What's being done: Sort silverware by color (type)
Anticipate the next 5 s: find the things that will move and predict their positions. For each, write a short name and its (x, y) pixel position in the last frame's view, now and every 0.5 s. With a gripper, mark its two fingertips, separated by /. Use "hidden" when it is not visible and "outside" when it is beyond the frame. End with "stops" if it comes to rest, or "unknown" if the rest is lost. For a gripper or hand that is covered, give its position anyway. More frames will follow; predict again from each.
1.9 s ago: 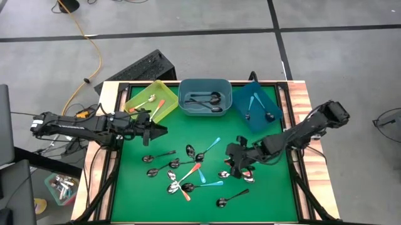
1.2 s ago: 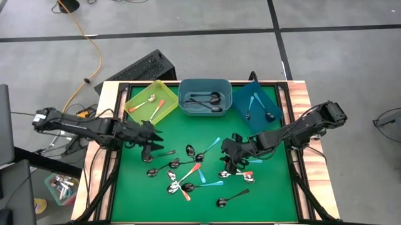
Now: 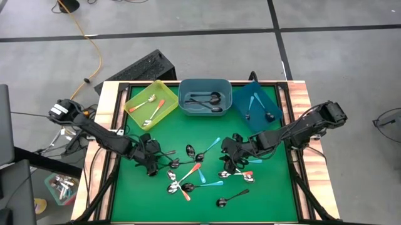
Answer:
black spoon: (158, 156) (158, 154) (164, 152) (174, 132) (178, 123) (181, 125) (182, 125) (182, 122) (189, 113) (199, 101) (196, 98)
robot's left gripper: (158, 150)/(160, 157) (159, 154)/(159, 155) (166, 152)/(166, 152) (176, 129)/(176, 129) (180, 123)/(180, 123) (183, 125)/(183, 125) (183, 125)/(183, 125) (183, 123)/(183, 123) (182, 125)/(183, 129) (179, 128)/(181, 132) (179, 128)/(181, 132)
robot's right gripper: (219, 159)/(221, 153) (219, 159)/(222, 153) (217, 158)/(219, 152) (199, 138)/(201, 131) (192, 123)/(194, 115) (177, 125)/(180, 115) (178, 120)/(179, 116) (179, 120)/(179, 119) (189, 104)/(190, 104) (203, 88)/(203, 88) (193, 86)/(193, 86)

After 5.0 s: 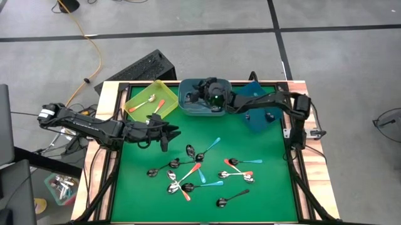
robot's right gripper: (193, 86)/(193, 86) (198, 87)/(198, 87) (199, 89)/(200, 88) (199, 91)/(202, 90) (216, 90)/(220, 87) (239, 117)/(242, 113) (243, 149)/(245, 144) (241, 159)/(242, 153) (241, 160)/(242, 153) (244, 164)/(245, 157) (243, 161)/(244, 161)

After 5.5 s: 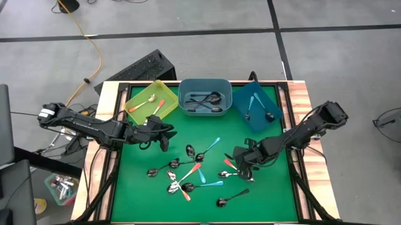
blue-handled spoon: (240, 161) (236, 137) (245, 115) (248, 109) (250, 109) stops
robot's left gripper: (174, 128)/(177, 132) (174, 128)/(177, 132) (174, 128)/(177, 132) (173, 129)/(176, 132) (173, 129)/(176, 133) (173, 129)/(175, 133) (174, 140)/(176, 144) (163, 163)/(163, 168) (171, 170)/(170, 176) (179, 179)/(175, 185) (178, 180)/(175, 185)
robot's right gripper: (239, 161)/(239, 161) (232, 141)/(232, 141) (244, 109)/(244, 109) (252, 106)/(252, 106) (252, 109)/(252, 109) (249, 110)/(253, 108) (245, 108)/(249, 106) (242, 125)/(245, 122) (236, 138)/(239, 134) (234, 147)/(236, 142) (235, 150)/(237, 146)

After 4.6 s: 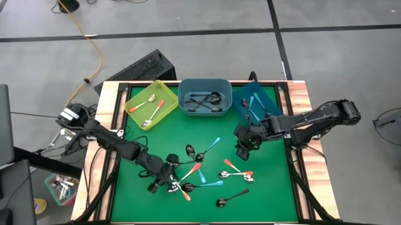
orange-handled silver spoon: (179, 185) (179, 184) (179, 182) (180, 180) (179, 173) (184, 145) (182, 129) (181, 126) stops
blue-handled spoon: (201, 186) (201, 186) (204, 184) (207, 182) (207, 177) stops
robot's left gripper: (178, 181)/(175, 186) (179, 179)/(175, 184) (178, 179)/(176, 182) (177, 180)/(177, 180) (178, 173)/(178, 173) (184, 146)/(184, 146) (183, 128)/(183, 128) (182, 126)/(182, 126) (182, 127)/(182, 127) stops
robot's right gripper: (235, 147)/(237, 143) (235, 151)/(237, 146) (235, 151)/(237, 147) (235, 150)/(237, 145) (224, 145)/(226, 141) (211, 132)/(213, 126) (207, 121)/(209, 115) (188, 132)/(190, 121) (179, 127)/(181, 116) (180, 122)/(181, 122) (181, 120)/(181, 120)

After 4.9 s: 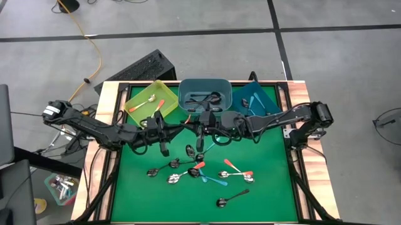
orange-handled silver spoon: (182, 126) (184, 119) (169, 111) (155, 104) (148, 103) (152, 106) (152, 108) (151, 112) (150, 108) stops
robot's left gripper: (183, 127)/(183, 129) (176, 122)/(178, 127) (151, 108)/(152, 113) (139, 104)/(140, 109) (139, 104)/(141, 109) (139, 104)/(141, 109) (139, 104)/(141, 109) (139, 104)/(141, 109) (139, 104)/(141, 110) (141, 107)/(143, 112) (140, 107)/(143, 112)
robot's right gripper: (181, 121)/(181, 121) (182, 117)/(182, 116) (175, 107)/(175, 106) (153, 101)/(154, 100) (146, 101)/(146, 100) (152, 105)/(152, 105) (153, 107)/(154, 106) (153, 107)/(156, 104) (164, 81)/(168, 75) (220, 73)/(225, 66) (243, 127)/(246, 119)

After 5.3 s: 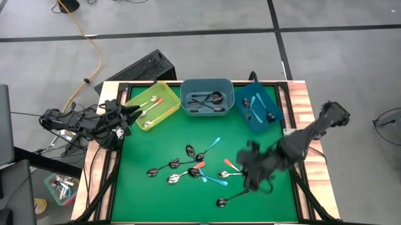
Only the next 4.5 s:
black spoon: (232, 198) (232, 198) (232, 198) (232, 198) (232, 197) (232, 196) (229, 193) (219, 183) (204, 169) (192, 157)
robot's right gripper: (236, 172)/(237, 163) (233, 201)/(233, 193) (233, 203)/(232, 195) (232, 204)/(231, 196) (232, 202)/(231, 198) (231, 199)/(231, 199) (228, 197)/(228, 196) (219, 191)/(219, 191) (205, 177)/(205, 177) (190, 152)/(190, 151)

